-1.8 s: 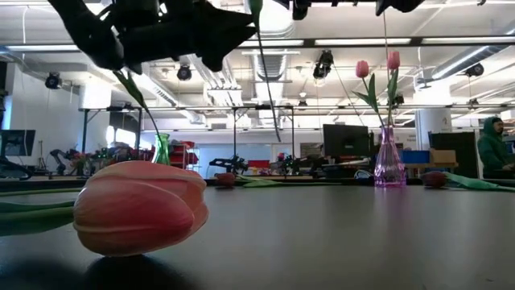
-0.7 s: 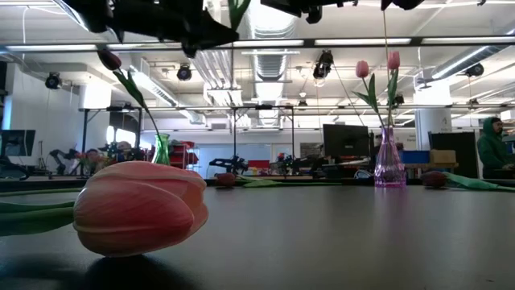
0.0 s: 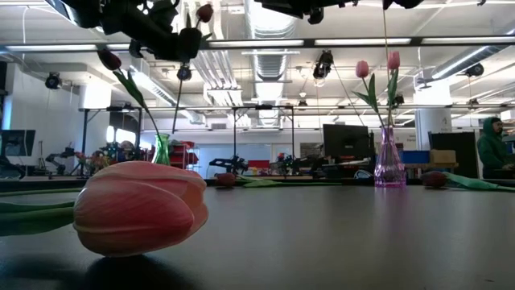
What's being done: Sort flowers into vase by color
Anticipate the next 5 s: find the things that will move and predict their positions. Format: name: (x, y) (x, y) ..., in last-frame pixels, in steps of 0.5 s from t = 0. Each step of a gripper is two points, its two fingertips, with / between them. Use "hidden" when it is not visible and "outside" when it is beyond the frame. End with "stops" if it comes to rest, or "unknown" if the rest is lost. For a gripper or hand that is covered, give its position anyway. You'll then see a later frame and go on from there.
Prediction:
dark red tulip: (190, 50) (186, 52) (181, 63) (178, 79) (179, 89) (184, 98) stops
left gripper: (192, 42)/(185, 45) (188, 43)/(182, 46) (183, 52)/(177, 55) (182, 65)/(176, 68) (185, 63)/(177, 72) (185, 49)/(178, 71) (180, 42)/(183, 63) (178, 67)/(179, 73) (135, 122)/(129, 124) (92, 177)/(79, 175) (66, 198)/(61, 198)
right gripper: (254, 0)/(262, 6) (254, 0)/(262, 6) (254, 1)/(262, 7) (254, 1)/(262, 8) (253, 3)/(262, 11) (254, 7)/(262, 14) (255, 18)/(262, 25) (261, 39)/(267, 44) (267, 52)/(272, 58) (273, 66)/(276, 71) (274, 68)/(277, 73)

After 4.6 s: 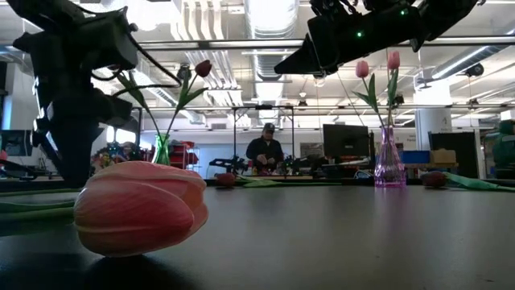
pink tulip: (80, 189) (98, 179) (192, 114) (266, 57) (271, 46) (276, 34) (279, 25) (286, 22) (319, 19) (352, 16) (376, 29)
left gripper: (83, 188)/(69, 185) (88, 186)/(83, 187) (194, 120)/(191, 124) (266, 64)/(265, 71) (274, 52)/(273, 58) (282, 39)/(281, 45) (285, 28)/(284, 34) (285, 30)/(284, 37) (281, 42)/(279, 52) (278, 55)/(274, 67) (278, 55)/(274, 67)
right gripper: (274, 68)/(277, 73) (276, 73)/(279, 78) (286, 84)/(289, 90) (284, 60)/(287, 68) (284, 39)/(287, 51) (283, 21)/(287, 35) (281, 11)/(283, 26) (286, 11)/(287, 19) (317, 12)/(319, 18) (348, 12)/(351, 17) (372, 21)/(377, 24)

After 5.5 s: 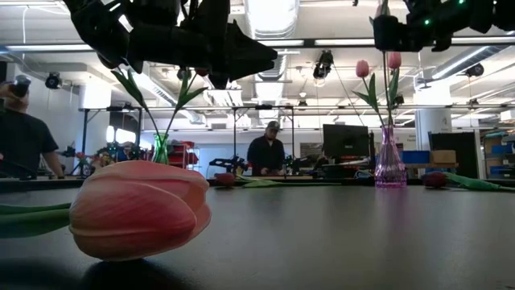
pink tulip: (384, 45) (385, 43) (388, 54) (393, 68) (393, 85) (391, 91) (394, 97) (381, 99) stops
left gripper: (278, 55)/(274, 67) (278, 55)/(274, 67) (277, 55)/(274, 67) (277, 56)/(274, 67) (277, 56)/(274, 67) (277, 56)/(274, 67) (277, 58)/(273, 68) (277, 58)/(273, 68) (277, 59)/(273, 70) (276, 65)/(272, 77) (276, 65)/(272, 77)
right gripper: (380, 34)/(386, 35) (380, 29)/(387, 31) (381, 39)/(387, 41) (382, 47)/(388, 49) (381, 55)/(387, 56) (373, 47)/(397, 68) (378, 55)/(398, 52) (395, 53)/(410, 52) (440, 86)/(454, 85) (453, 126)/(461, 127) (459, 152)/(468, 153)

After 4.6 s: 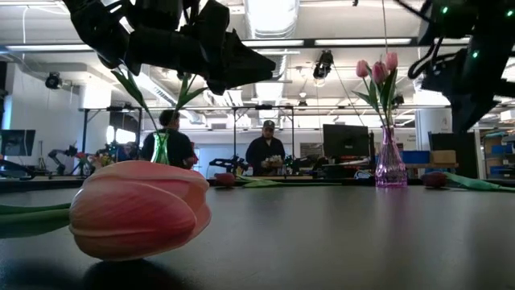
dark red tulip: (467, 183) (467, 183) (467, 183) (466, 183) (461, 173) (448, 129) (429, 89) (409, 48) (383, 49) (342, 45) (297, 39)
left gripper: (276, 65)/(272, 77) (276, 65)/(272, 77) (276, 65)/(272, 77) (276, 65)/(272, 77) (276, 65)/(272, 77) (275, 64)/(271, 76) (269, 59)/(266, 70) (263, 54)/(261, 65) (252, 47)/(252, 59) (247, 42)/(248, 54) (245, 37)/(246, 49)
right gripper: (454, 133)/(462, 134) (460, 157)/(470, 158) (462, 171)/(476, 170) (464, 181)/(477, 180) (462, 176)/(467, 176) (444, 131)/(449, 132) (422, 89)/(427, 90) (400, 47)/(405, 48) (368, 47)/(372, 49) (327, 40)/(331, 43) (284, 29)/(287, 33)

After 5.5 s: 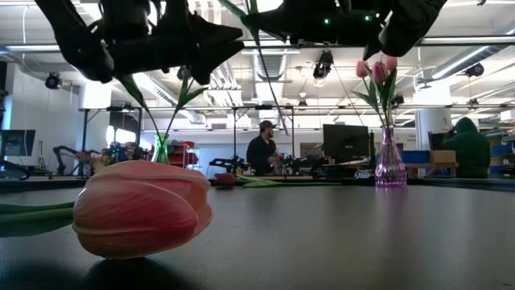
dark red tulip: (253, 32) (252, 28) (252, 24) (253, 21) (243, 22) (225, 27) (207, 32) (191, 41) (178, 52) (176, 64) (174, 72)
left gripper: (242, 32)/(244, 45) (249, 25)/(251, 37) (256, 20)/(258, 31) (263, 23)/(265, 31) (254, 29)/(254, 34) (233, 36)/(232, 41) (213, 43)/(209, 47) (195, 48)/(190, 51) (183, 53)/(176, 56) (183, 66)/(177, 69) (182, 74)/(176, 77)
right gripper: (241, 18)/(244, 23) (240, 11)/(243, 15) (239, 4)/(243, 10) (239, 1)/(244, 10) (241, 3)/(247, 13) (245, 8)/(251, 18) (249, 13)/(255, 24) (250, 16)/(257, 26) (250, 17)/(257, 27) stops

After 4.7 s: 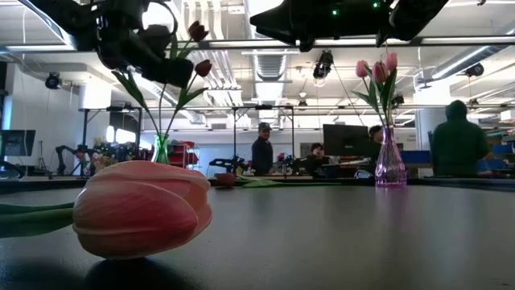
dark red tulip: (175, 69) (174, 74) (175, 78) (174, 77) (171, 85) (167, 90) (168, 91) stops
left gripper: (183, 71)/(177, 74) (182, 75)/(176, 78) (183, 76)/(176, 79) (183, 75)/(176, 78) (183, 77)/(177, 81) (184, 72)/(175, 81) (185, 65)/(174, 82) (177, 52)/(171, 74) (158, 47)/(156, 67) (136, 56)/(132, 68) (89, 69)/(84, 74)
right gripper: (249, 20)/(256, 30) (249, 20)/(256, 30) (249, 20)/(256, 30) (249, 22)/(256, 32) (249, 23)/(256, 33) (249, 24)/(256, 33) (249, 27)/(256, 36) (249, 30)/(256, 39) (251, 35)/(257, 43) (254, 43)/(258, 50) (257, 47)/(258, 52)

